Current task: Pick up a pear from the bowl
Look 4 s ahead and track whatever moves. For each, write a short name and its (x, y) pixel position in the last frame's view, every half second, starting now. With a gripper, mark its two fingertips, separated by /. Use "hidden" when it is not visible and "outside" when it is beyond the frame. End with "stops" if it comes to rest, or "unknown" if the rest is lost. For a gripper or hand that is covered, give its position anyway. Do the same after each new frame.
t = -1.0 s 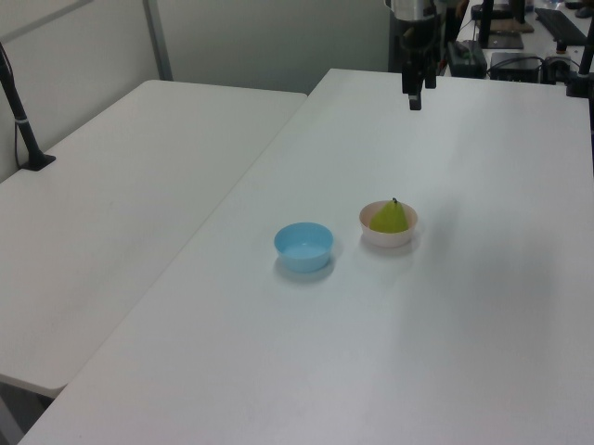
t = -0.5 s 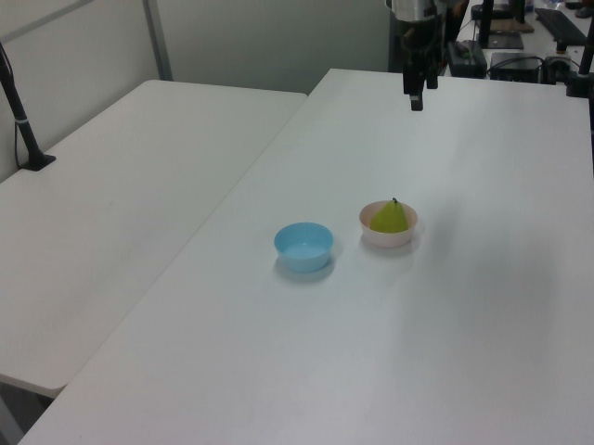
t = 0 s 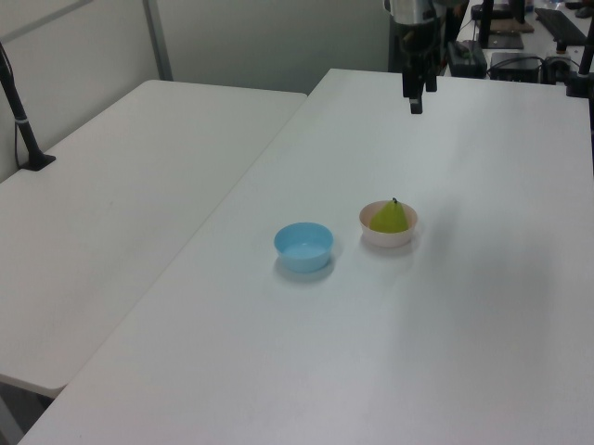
green pear: (390, 220) (390, 220) (390, 220) (391, 218) (387, 196) (391, 165) (405, 137) (403, 158) (401, 179)
gripper: (431, 94)/(417, 115) (417, 138)/(408, 161) (398, 190)/(392, 216) (394, 215)/(389, 240) (388, 206)/(384, 227) (395, 165)/(389, 184) (410, 137)/(402, 152) (408, 158)/(400, 174) (409, 162)/(399, 183)

